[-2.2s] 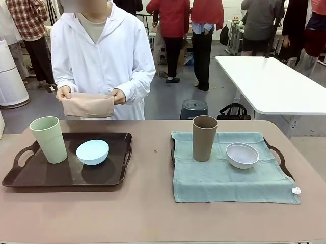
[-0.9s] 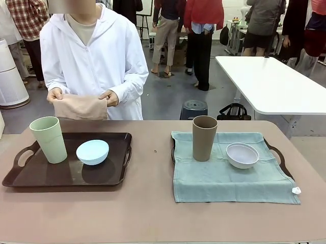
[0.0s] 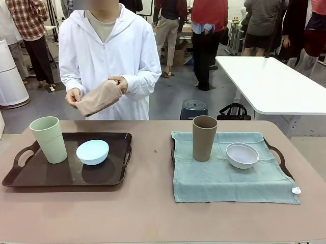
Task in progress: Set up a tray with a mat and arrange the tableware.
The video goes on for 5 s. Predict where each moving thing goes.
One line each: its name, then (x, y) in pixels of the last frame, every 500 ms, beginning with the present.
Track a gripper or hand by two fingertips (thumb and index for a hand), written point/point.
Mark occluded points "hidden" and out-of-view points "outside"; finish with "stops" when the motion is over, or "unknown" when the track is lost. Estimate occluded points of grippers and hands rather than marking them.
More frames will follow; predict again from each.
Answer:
beige cloth mat: (99, 98) (104, 103) (105, 103) (105, 103) (106, 104) (106, 104) (106, 104) (104, 102) (100, 99) (97, 103) (99, 97)
hand on the left: (79, 100)/(76, 105) (97, 89)/(97, 93) (96, 89)/(96, 92) (97, 87)/(98, 91) (100, 85)/(99, 90) (101, 84)/(100, 88) (88, 83)/(86, 87) (61, 81)/(58, 83) (50, 74)/(50, 78) (68, 69)/(68, 74) (86, 65)/(86, 69)
hand on the right: (108, 78)/(115, 85) (103, 82)/(104, 88) (101, 84)/(102, 88) (102, 84)/(103, 88) (104, 85)/(104, 89) (107, 85)/(105, 90) (119, 84)/(117, 89) (141, 83)/(140, 88) (146, 86)/(145, 91) (134, 87)/(133, 92) outside
robot's left gripper: outside outside outside outside (12, 98)/(2, 94) (8, 99)/outside (13, 103)/(9, 95) (1, 113)/(11, 103) outside/(11, 100) (2, 112)/(13, 100) (13, 119)/(21, 105)
robot's right gripper: outside outside (317, 112)/(295, 88) (250, 98)/(224, 79) (217, 102)/(192, 85) (217, 101)/(192, 84) (204, 117)/(177, 107) (179, 124)/(153, 118) (161, 126)/(137, 120) (162, 127)/(137, 121) (141, 136)/(118, 130)

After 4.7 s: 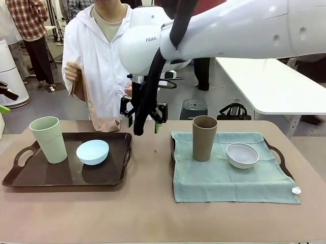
beige cloth mat: (96, 104) (101, 92) (103, 84) (103, 85) (100, 88) (95, 90) (97, 93) (97, 95) (99, 96) (101, 93) (100, 90)
hand on the left: (80, 67)/(80, 71) (89, 64)/(90, 68) (86, 64)/(87, 68) (78, 61)/(81, 65) (79, 60)/(81, 65) (84, 63)/(84, 67) (90, 66)/(88, 69) (93, 68)/(92, 71) (95, 70)/(94, 73) (93, 66)/(93, 69) (77, 59)/(78, 64)
robot's left gripper: (10, 113)/(19, 99) (13, 124)/(23, 110) (19, 136)/(33, 122) (22, 136)/(37, 123) (23, 137)/(38, 124) (33, 147)/(47, 135) (41, 145)/(53, 133) (45, 148)/(58, 136) (48, 152)/(63, 139) (50, 154)/(65, 141) (54, 154)/(65, 144)
robot's right gripper: (154, 133)/(130, 127) (133, 140)/(110, 134) (127, 146)/(104, 141) (124, 146)/(101, 142) (123, 146)/(99, 142) (120, 147)/(96, 144) (118, 152)/(93, 149) (115, 153)/(91, 150) (114, 153)/(90, 150) (114, 152)/(91, 149) (110, 155)/(103, 154)

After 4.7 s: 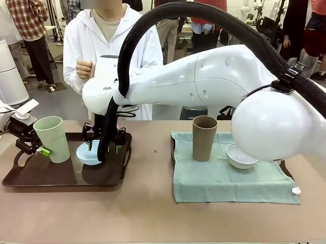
light green cup: (52, 139) (52, 139) (52, 140) (52, 139) (30, 115) (15, 99) (10, 92) stops
light blue bowl: (93, 152) (93, 152) (93, 152) (91, 152) (80, 127) (75, 114) stops
beige cloth mat: (101, 91) (98, 88) (95, 85) (94, 73) (94, 79) (88, 99) (77, 125) (69, 144) (64, 169) stops
hand on the left: (92, 63)/(92, 67) (67, 57)/(69, 63) (42, 51)/(47, 59) (39, 27)/(43, 36) (39, 35)/(44, 44) (34, 69)/(37, 76) (23, 110)/(22, 116) (1, 134)/(0, 144) (2, 138)/(0, 146) (30, 134)/(25, 138) (46, 131)/(39, 134)
hand on the right: outside outside (142, 55)/(140, 60) (145, 35)/(141, 39) (142, 48)/(139, 52) (135, 81)/(132, 84) (125, 117)/(123, 121) (118, 147)/(120, 150) (115, 143)/(115, 148) (125, 134)/(126, 139) (139, 119)/(139, 124)
robot's left gripper: (50, 155)/(65, 141) (60, 151)/(63, 148) (57, 152)/(63, 146) (56, 153)/(64, 145) (39, 137)/(51, 125) (7, 109)/(20, 95) stops
robot's right gripper: (115, 153)/(91, 150) (112, 155)/(104, 155) (110, 155)/(106, 155) (107, 154)/(106, 154) (97, 134)/(95, 134) (100, 115)/(98, 115) stops

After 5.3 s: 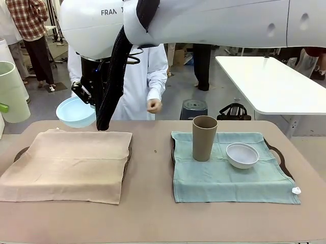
light green cup: (10, 91) (10, 91) (17, 101) (35, 126) (37, 130) (40, 131) (47, 137) stops
light blue bowl: (77, 112) (77, 112) (83, 123) (91, 144) (90, 145) (88, 147) (92, 153) stops
robot's left gripper: (9, 110)/(22, 96) (9, 110)/(22, 96) (17, 116)/(29, 103) (40, 142)/(50, 130) (40, 145)/(51, 133) (44, 147)/(54, 134) (51, 152)/(61, 139) (52, 156)/(62, 142) (49, 154)/(60, 139) (34, 153)/(45, 139) (4, 145)/(15, 132)
robot's right gripper: (99, 114)/(98, 114) (99, 115)/(98, 114) (105, 127)/(104, 127) (107, 148)/(106, 148) (107, 149)/(106, 149) (105, 149)/(104, 149) (109, 155)/(107, 155) (110, 158)/(105, 157) (119, 156)/(101, 155) (124, 140)/(100, 141) (134, 134)/(108, 135)

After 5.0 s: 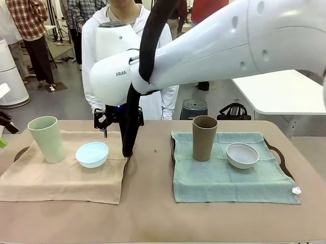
robot's left gripper: (4, 145)/(15, 132) (9, 131)/(3, 120) (29, 120)/(19, 111) (25, 124)/(15, 115) (25, 124)/(16, 115) (25, 124)/(16, 115) (30, 124)/(11, 120) (38, 125)/(14, 121) (30, 110)/(13, 113) outside outside
robot's right gripper: (134, 134)/(108, 135) (153, 117)/(125, 118) (170, 106)/(141, 107) (169, 106)/(140, 107) (169, 106)/(140, 107) (169, 107)/(140, 107) (199, 112)/(171, 111) (233, 121)/(203, 117) (249, 120)/(222, 108) (297, 128)/(281, 101) (321, 121)/(308, 91)

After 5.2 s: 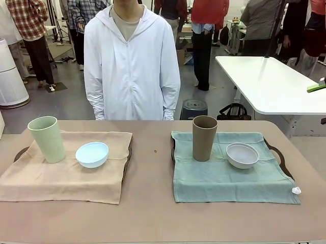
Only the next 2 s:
robot's right gripper: (321, 121)/(308, 92) outside outside stops

